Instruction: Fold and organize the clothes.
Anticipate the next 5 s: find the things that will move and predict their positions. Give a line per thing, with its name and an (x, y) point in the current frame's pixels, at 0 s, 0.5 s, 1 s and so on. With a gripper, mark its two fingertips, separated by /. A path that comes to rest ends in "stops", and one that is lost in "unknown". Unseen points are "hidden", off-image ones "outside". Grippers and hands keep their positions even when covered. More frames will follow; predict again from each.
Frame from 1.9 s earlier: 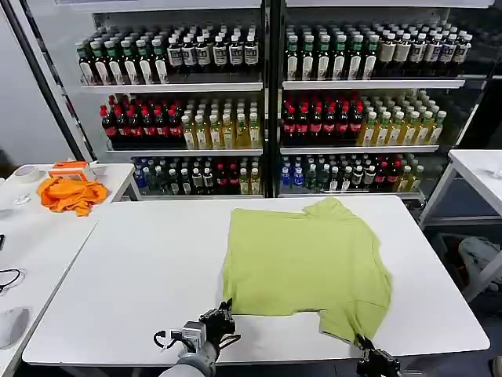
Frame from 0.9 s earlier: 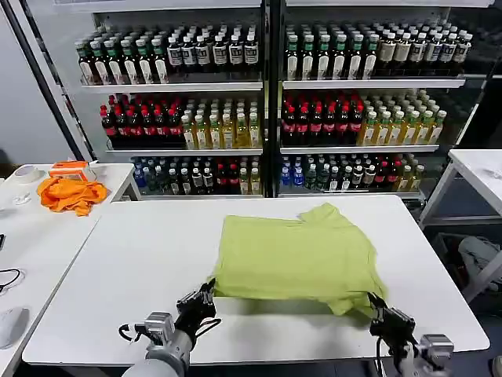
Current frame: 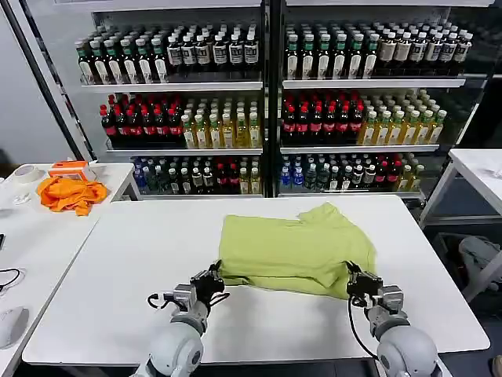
light green T-shirt: (298, 251) (298, 251) (298, 251) (298, 252) (299, 253) (296, 257) (290, 267) (283, 276) (266, 288) stops
robot's left gripper: (221, 262)/(224, 262) (213, 260)/(238, 261) (206, 268)/(232, 268) (209, 277)/(233, 277) (220, 279)/(221, 279) (221, 281)/(221, 281) (216, 292)/(217, 292) (194, 312)/(194, 312) (159, 325)/(190, 324) (149, 296)/(179, 295) (168, 265)/(195, 265)
robot's right gripper: (345, 259)/(345, 259) (330, 262)/(356, 257) (351, 270)/(379, 268) (361, 291)/(389, 291) (369, 298)/(369, 298) (370, 300)/(370, 300) (369, 306)/(369, 306) (358, 315)/(358, 315) (335, 319)/(364, 312) (339, 276)/(368, 272) (310, 239)/(335, 237)

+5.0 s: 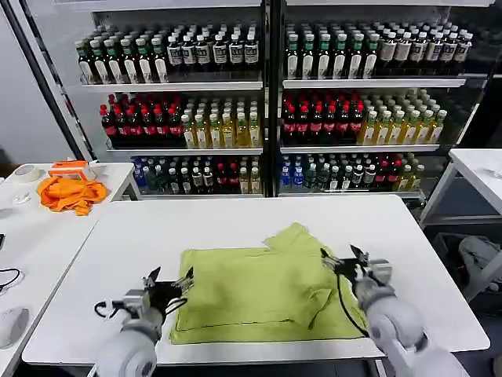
robot's left gripper: (168, 265)/(195, 265) (179, 251)/(204, 251) (193, 256)/(193, 256) (194, 257)/(194, 257) (191, 251)/(191, 251) (194, 251)/(195, 251) (195, 250)/(195, 250) (195, 249)/(196, 249) (190, 244)/(191, 244) (185, 249)/(186, 249) (188, 255)/(189, 255)
robot's right gripper: (310, 239)/(335, 237) (290, 224)/(312, 222) (296, 225)/(296, 225) (294, 223)/(294, 223) (286, 219)/(307, 217) (287, 227)/(308, 226) (295, 231)/(295, 231) (295, 230)/(295, 230) (300, 223)/(300, 223) (314, 228)/(314, 228) (310, 238)/(335, 236)

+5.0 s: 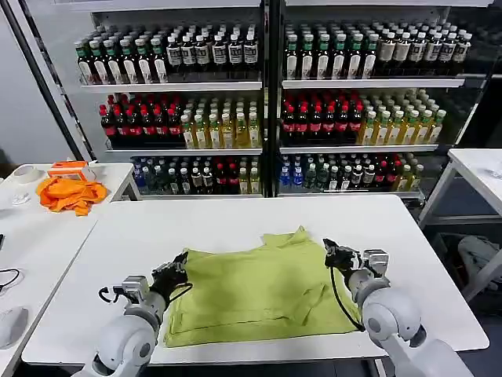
light green T-shirt: (264, 292) (264, 292) (264, 293) (264, 293) (263, 295) (262, 298) (261, 303) (261, 306) stops
robot's left gripper: (188, 255)/(189, 255) (189, 256)/(189, 256) (189, 257)/(190, 257) (189, 256)/(190, 256) (189, 255)/(189, 255) (187, 262)/(188, 262) (186, 282)/(190, 282) (174, 288)/(200, 286) (171, 299)/(199, 295) (186, 308)/(187, 307) (187, 312)/(188, 312)
robot's right gripper: (310, 238)/(335, 236) (294, 226)/(317, 226) (294, 230)/(294, 230) (292, 231)/(292, 231) (300, 227)/(300, 227) (312, 240)/(312, 240) (312, 265)/(316, 265) (307, 270)/(333, 269) (320, 284)/(347, 284) (325, 293)/(354, 293) (329, 294)/(358, 294)

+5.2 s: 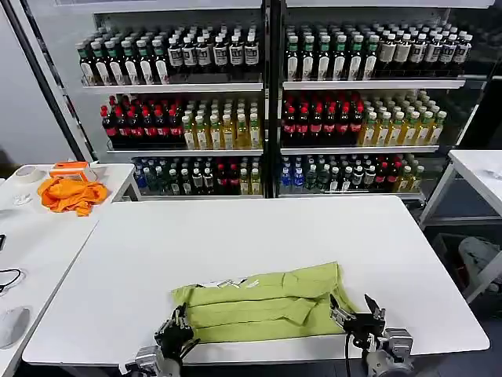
light green T-shirt: (262, 307) (235, 302) (207, 297) (208, 296) (224, 298) (225, 301) stops
robot's left gripper: (186, 311)/(186, 311) (152, 289)/(153, 289) (113, 260)/(114, 260) (181, 261)/(182, 261) (229, 277)/(248, 268) (240, 285)/(262, 280) (192, 281)/(216, 276) (184, 290)/(209, 285) (196, 293)/(204, 291) (176, 285)/(200, 280) (193, 292)/(216, 287)
robot's right gripper: (331, 292)/(360, 292) (336, 285)/(365, 286) (337, 283)/(367, 283) (342, 281)/(372, 282) (346, 279)/(376, 279) (345, 278)/(375, 278) (344, 278)/(374, 278) (347, 278)/(377, 278) stops

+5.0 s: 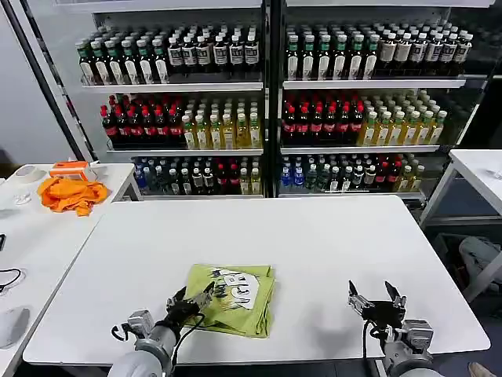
light green T-shirt: (228, 299) (231, 300) (234, 300) (187, 287) (128, 270) (148, 273) (188, 281) (199, 286) (207, 291) stops
robot's left gripper: (193, 292)/(216, 287) (208, 291)/(209, 290) (210, 289)/(210, 289) (172, 266)/(172, 266) (117, 234)/(118, 234) (175, 267)/(176, 268) (208, 270)/(233, 282) (224, 259)/(251, 266) (187, 254)/(215, 255) (170, 259)/(199, 258) (168, 263)/(197, 261)
robot's right gripper: (349, 279)/(380, 280) (349, 281)/(380, 281) (351, 281)/(382, 282) (349, 278)/(380, 279) (344, 273)/(374, 275) (347, 272)/(377, 274) (344, 271)/(374, 271) (321, 263)/(349, 264) (266, 267)/(290, 269) (232, 285)/(256, 286) (240, 288)/(240, 288)

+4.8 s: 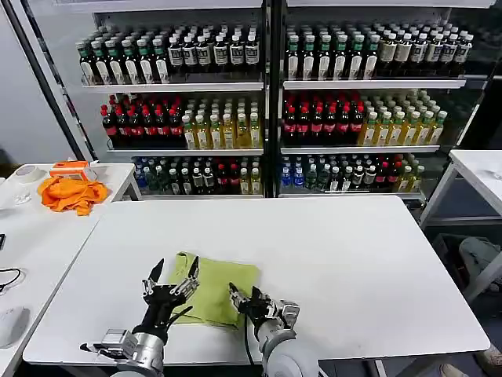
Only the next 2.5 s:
light green T-shirt: (207, 291) (206, 289) (234, 279) (254, 273) (260, 272) (260, 272)
robot's right gripper: (239, 289)/(239, 289) (245, 284)/(245, 284) (263, 265)/(263, 265) (283, 254)/(307, 253) (312, 243)/(338, 240) (338, 248)/(368, 246)

